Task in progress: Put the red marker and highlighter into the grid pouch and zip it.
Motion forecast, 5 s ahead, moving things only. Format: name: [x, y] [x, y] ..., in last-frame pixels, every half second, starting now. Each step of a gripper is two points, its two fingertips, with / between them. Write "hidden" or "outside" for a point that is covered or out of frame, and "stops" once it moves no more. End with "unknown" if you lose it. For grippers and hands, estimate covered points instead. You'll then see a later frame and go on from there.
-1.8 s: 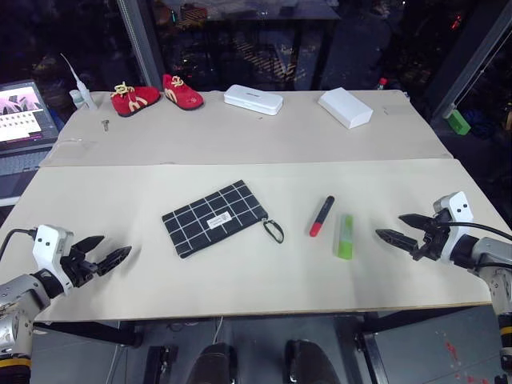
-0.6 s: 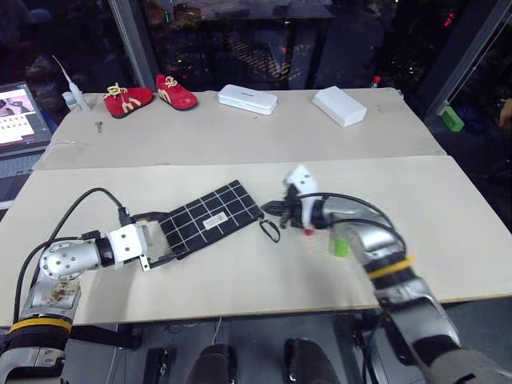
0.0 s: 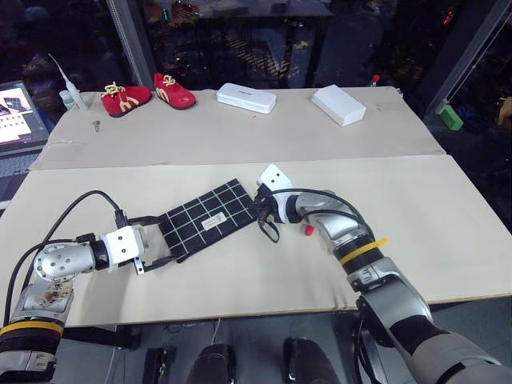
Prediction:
black grid pouch: [209, 219] [206, 222] [206, 222] [206, 222] [206, 217] [207, 212] [212, 204] [214, 202] [216, 201] [218, 201] [222, 199]
left gripper: [166, 218]/[182, 254] [160, 223]/[174, 260] [164, 224]/[178, 260] [181, 214]/[193, 249] [183, 223]/[191, 243] [186, 231]/[190, 237] [194, 225]/[197, 228] [196, 221]/[200, 224] [198, 218]/[201, 221] stops
right gripper: [248, 209]/[254, 205] [242, 217]/[246, 213] [242, 216]/[246, 213] [242, 216]/[246, 213] [249, 188]/[257, 182] [256, 160]/[267, 151] [261, 178]/[271, 170] [259, 192]/[265, 186] [240, 207]/[243, 203] [211, 222]/[214, 217] [253, 229]/[261, 211]

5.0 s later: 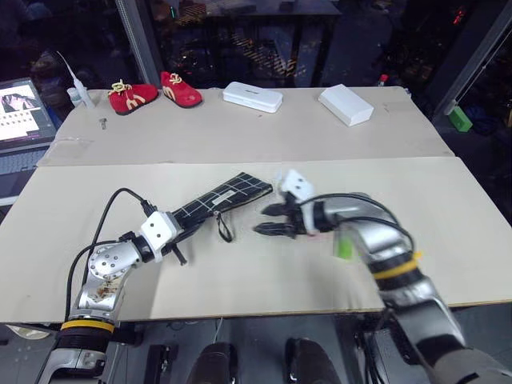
black grid pouch: [222, 199] [223, 201] [224, 202] [225, 203] [224, 204] [228, 203] [235, 203] stops
green highlighter: [345, 235] [345, 235] [345, 235] [348, 236] [358, 232] [346, 173] [309, 200] [299, 204] [296, 204] [278, 204] [250, 205]
left gripper: [201, 218]/[204, 222] [203, 220]/[206, 223] [203, 222]/[206, 225] [203, 223]/[206, 227] [203, 224]/[206, 228] [206, 223]/[210, 226] [212, 220]/[216, 224] [215, 222]/[218, 225] [216, 224]/[219, 228] stops
right gripper: [253, 229]/[261, 211] [312, 220]/[328, 209] [336, 225]/[357, 219] [340, 236]/[357, 232] [351, 235]/[362, 232] [341, 182]/[354, 173] [310, 208]/[317, 195] [300, 212]/[306, 199] [295, 211]/[302, 199] [275, 212]/[281, 200] [243, 214]/[248, 202]

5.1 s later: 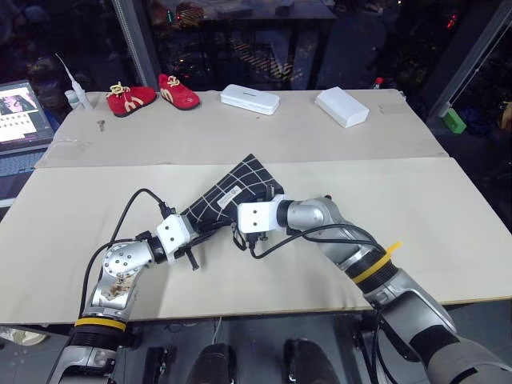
black grid pouch: [233, 196] [237, 202] [238, 203] [238, 203] [238, 203] [239, 203] [240, 202] [247, 201] [245, 199] [229, 190] [211, 180]
black marker with red cap: [320, 216] [320, 216] [320, 216] [313, 213] [312, 213] [290, 203] [269, 193] [273, 195] [276, 196] [272, 196] [271, 195]
green highlighter: [242, 200] [245, 203] hidden hidden hidden hidden hidden hidden [250, 196] [235, 188] [216, 178]
left gripper: [218, 224]/[221, 227] [218, 225]/[221, 228] [216, 220]/[219, 223] [215, 219]/[218, 222] [216, 220]/[219, 223] [216, 219]/[220, 222] [217, 218]/[220, 221] [225, 215]/[228, 218] [221, 211]/[224, 214] [205, 203]/[208, 206] [190, 194]/[193, 197]
right gripper: [235, 210]/[240, 199] [266, 206]/[270, 178] [307, 218]/[323, 208] [318, 218]/[328, 216] [308, 198]/[316, 197] [302, 202]/[309, 200] [298, 205]/[305, 204] [305, 193]/[312, 192] [290, 191]/[298, 188] [274, 187]/[286, 185] [257, 193]/[274, 189]

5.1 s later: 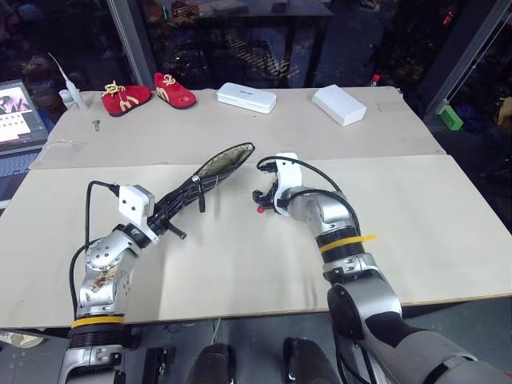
black grid pouch: [207, 178] [207, 181] [219, 186] [239, 199] [248, 200] [252, 204] [250, 206] [255, 202] stops
black marker with red cap: [271, 195] [284, 190] [311, 175] [306, 189] [281, 196] [260, 203] [254, 204] [261, 201] [261, 201] hidden hidden
green highlighter: [213, 176] [213, 179] [222, 181] hidden hidden hidden hidden hidden hidden hidden hidden
left gripper: [186, 192]/[190, 195] [186, 196]/[189, 199] [198, 201]/[201, 204] [219, 211]/[222, 214] [226, 214]/[229, 217] [229, 216]/[233, 219] stops
right gripper: [254, 194]/[272, 190] [274, 188]/[284, 184] [304, 171]/[311, 165] [304, 193]/[307, 185] [274, 201]/[276, 193] [249, 209]/[251, 200] [251, 209]/[253, 195] [290, 199]/[295, 178] [255, 236]/[265, 226] [235, 220]/[241, 212] [256, 212]/[259, 209]

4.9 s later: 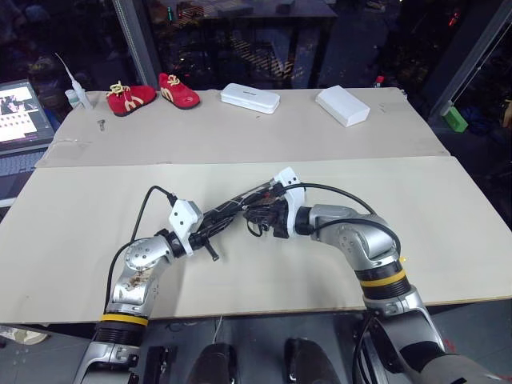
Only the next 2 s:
black grid pouch: [254, 201] [260, 203] [268, 207] [278, 213] [285, 219]
left gripper: [231, 215]/[234, 218] [233, 215]/[236, 218] [240, 218]/[242, 222] [250, 225]/[252, 229] [258, 226]/[262, 240]
right gripper: [243, 214]/[246, 210] [307, 204]/[309, 201] [331, 212]/[338, 206] [351, 230]/[366, 219] [358, 244]/[378, 229]

